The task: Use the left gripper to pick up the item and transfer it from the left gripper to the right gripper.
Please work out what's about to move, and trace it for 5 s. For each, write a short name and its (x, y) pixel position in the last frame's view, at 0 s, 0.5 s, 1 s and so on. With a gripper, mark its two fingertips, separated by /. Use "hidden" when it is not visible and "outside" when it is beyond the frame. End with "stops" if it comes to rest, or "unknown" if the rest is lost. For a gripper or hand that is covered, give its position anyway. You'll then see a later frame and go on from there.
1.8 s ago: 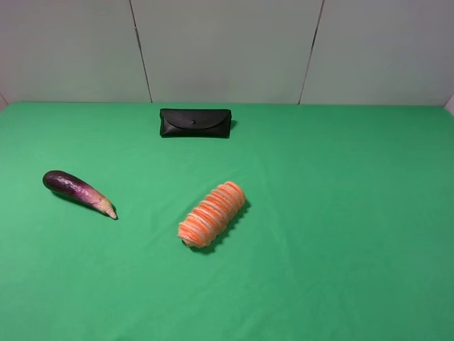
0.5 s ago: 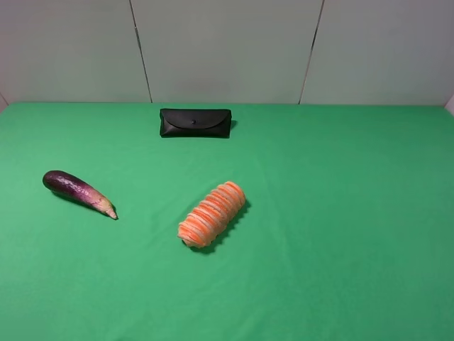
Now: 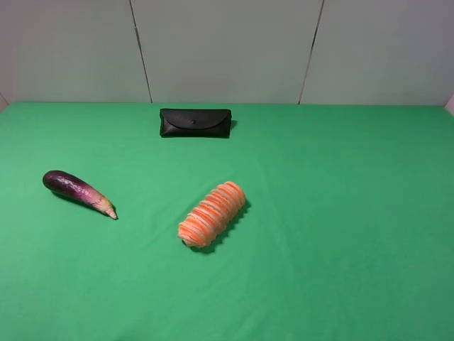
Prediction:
purple eggplant: (78, 191) (78, 191) (78, 191) (78, 191) (78, 191) (78, 191) (78, 191) (78, 191) (78, 191) (76, 191) (69, 185)
left gripper: outside outside (53, 156)/(12, 204) (105, 168)/(54, 215) (109, 176)/(61, 221) (114, 179)/(68, 220) (117, 186)/(74, 226) (114, 190)/(79, 223) (109, 195)/(84, 218) (103, 201)/(88, 215) (97, 199)/(81, 212)

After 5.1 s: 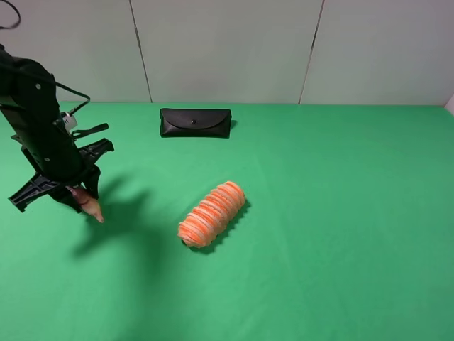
purple eggplant: (68, 184) (62, 180) (56, 176) (62, 162) (84, 136) (107, 111) (149, 121) (182, 127) (201, 129) (221, 127) (239, 130)
left gripper: (96, 199)/(79, 212) (81, 198)/(62, 206) (66, 198)/(44, 200) (64, 187)/(42, 185) (77, 163)/(61, 157) (91, 141)/(81, 130) (120, 150)/(116, 137) (149, 158)/(148, 141) (167, 160)/(165, 143) (187, 161)/(184, 143) (206, 164)/(202, 146)
right gripper: outside outside outside outside outside outside (441, 173)/(453, 192) (399, 155)/(437, 170) (345, 139)/(387, 161) (323, 111)/(355, 138) (311, 105)/(338, 135)

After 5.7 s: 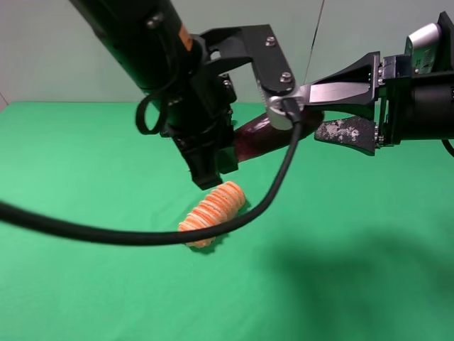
purple eggplant: (264, 135) (273, 131) (282, 128) (288, 126) (289, 126) (291, 126) (291, 128) (290, 132) (288, 136) (289, 140) (290, 141)
left gripper: (231, 168)/(227, 149) (241, 164)/(236, 147) (251, 161)/(246, 144) (258, 164)/(255, 145) (262, 174)/(262, 149) (267, 184)/(270, 153) (262, 190)/(267, 154) (250, 192)/(255, 153) (193, 167)/(199, 129) (136, 200)/(122, 166) (58, 222)/(7, 149)
right gripper: (294, 97)/(316, 132) (299, 98)/(317, 128) (304, 99)/(317, 124) (307, 100)/(317, 122) (308, 102)/(317, 123) (309, 104)/(316, 123) (308, 108)/(316, 125) (306, 112)/(316, 128) (302, 117)/(314, 131) (302, 121)/(315, 134) (303, 122)/(316, 135)

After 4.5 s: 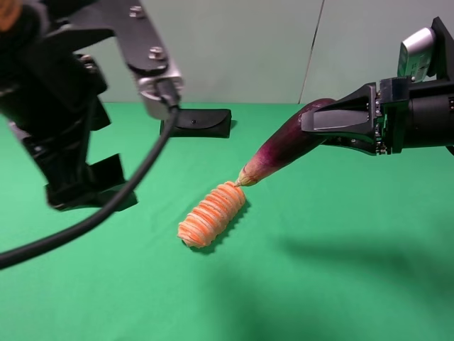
purple eggplant: (289, 140) (290, 141) (292, 143) (294, 147) (299, 157) (311, 171) (329, 162) (348, 149) (328, 168) (299, 201) (300, 189)
left gripper: (134, 201)/(119, 167) (58, 222)/(7, 149) outside outside outside outside outside outside outside outside outside
right gripper: (302, 121)/(315, 134) (303, 122)/(316, 135) (303, 125)/(316, 137) (305, 129)/(318, 141) (309, 138)/(321, 150) (319, 149)/(332, 161) (334, 136)/(349, 148) (347, 117)/(366, 129) (321, 140)/(340, 149) (287, 169)/(307, 174) (286, 161)/(306, 164)

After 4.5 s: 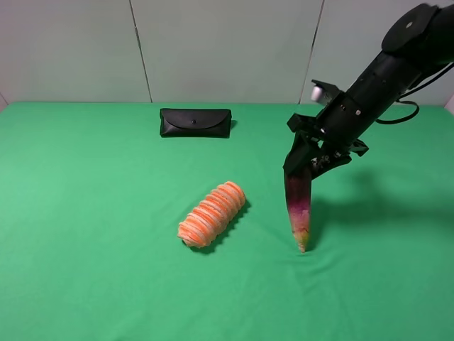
purple eggplant: (299, 201) (300, 189) (302, 178) (305, 174) (307, 177) (309, 179) stops
right gripper: (287, 169)/(307, 175) (286, 161)/(306, 165) (286, 153)/(306, 155) (288, 150)/(307, 151) (282, 151)/(315, 151) (280, 149)/(318, 149) (281, 143)/(321, 144) (305, 115)/(351, 115) (344, 94)/(399, 95) (375, 78)/(438, 78) outside

